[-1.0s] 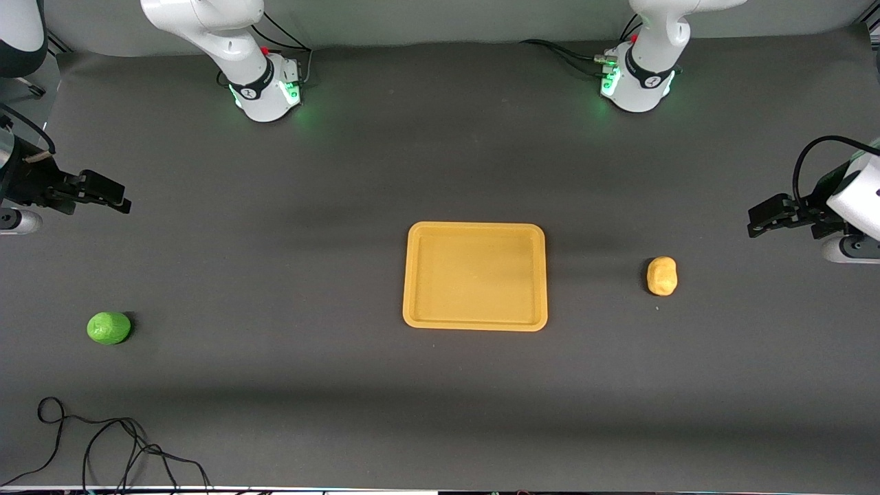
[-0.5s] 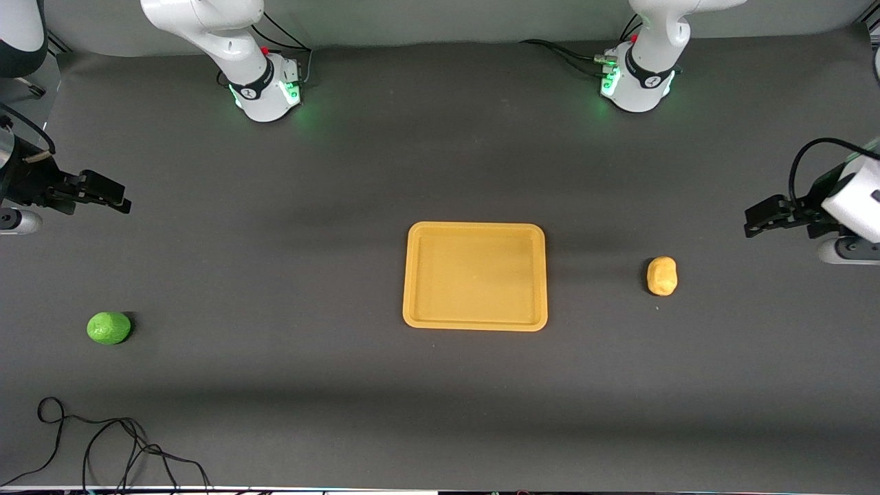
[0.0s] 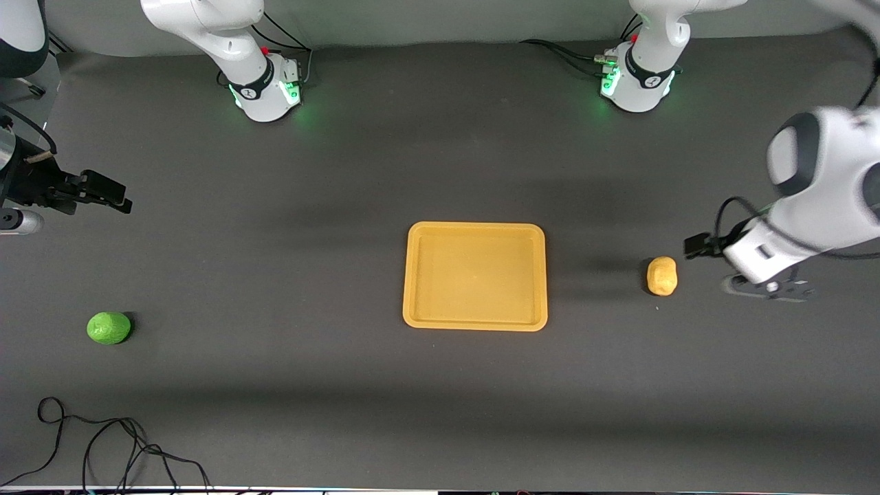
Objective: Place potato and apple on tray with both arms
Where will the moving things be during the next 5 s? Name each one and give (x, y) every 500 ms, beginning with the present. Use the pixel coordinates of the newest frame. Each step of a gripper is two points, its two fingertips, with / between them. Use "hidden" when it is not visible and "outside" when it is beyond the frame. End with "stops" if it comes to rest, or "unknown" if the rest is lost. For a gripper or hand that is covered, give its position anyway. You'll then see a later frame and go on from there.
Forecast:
yellow potato: (661, 276) (659, 276) (628, 276) (598, 275) hidden hidden hidden (524, 278) stops
green apple: (109, 327) (109, 327) (109, 327) (109, 327) (109, 327) (109, 327) (109, 327) (113, 326) (108, 325) (116, 288) (124, 250)
robot's left gripper: (690, 255)/(737, 260) (647, 274)/(681, 279) (650, 277)/(673, 280) (577, 279)/(602, 279) (506, 275)/(528, 274) (506, 279)/(537, 278) (513, 278)/(552, 276) (615, 266)/(663, 263) (702, 254)/(755, 255) (758, 202)/(821, 206) (756, 208)/(817, 212)
robot's right gripper: (76, 209)/(127, 209) (76, 210)/(127, 209) (76, 210)/(128, 209) (54, 222)/(108, 220) outside/(7, 240) outside/(36, 291) (62, 327)/(100, 323) (90, 330)/(124, 326) (93, 335)/(118, 331) outside/(33, 295) (95, 252)/(131, 249)

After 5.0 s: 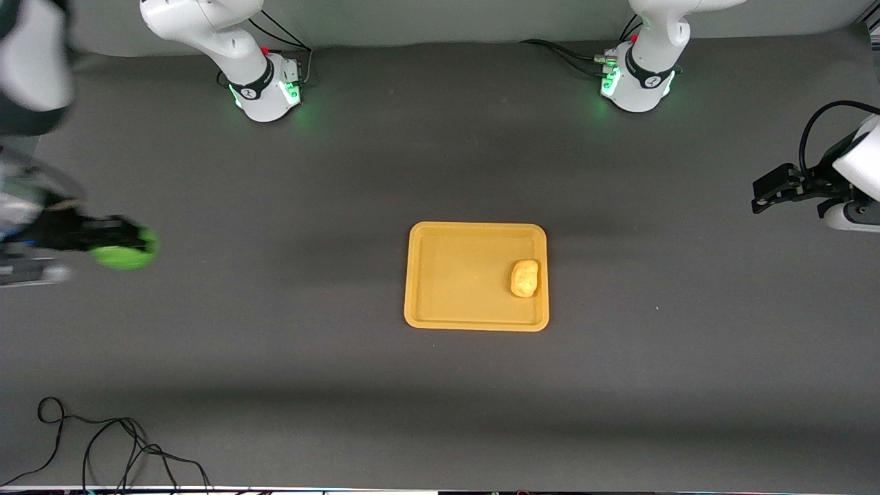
green apple: (125, 247) hidden hidden hidden (468, 278) stops
robot's right gripper: (112, 250)/(148, 248) (340, 220)/(377, 224) (449, 230)/(481, 235) (457, 273)/(484, 277) (451, 280)/(480, 286) (441, 246)/(484, 254) (364, 176)/(415, 187) (205, 199)/(257, 206) (100, 213)/(150, 215) (70, 218)/(121, 218) (74, 219)/(125, 219)

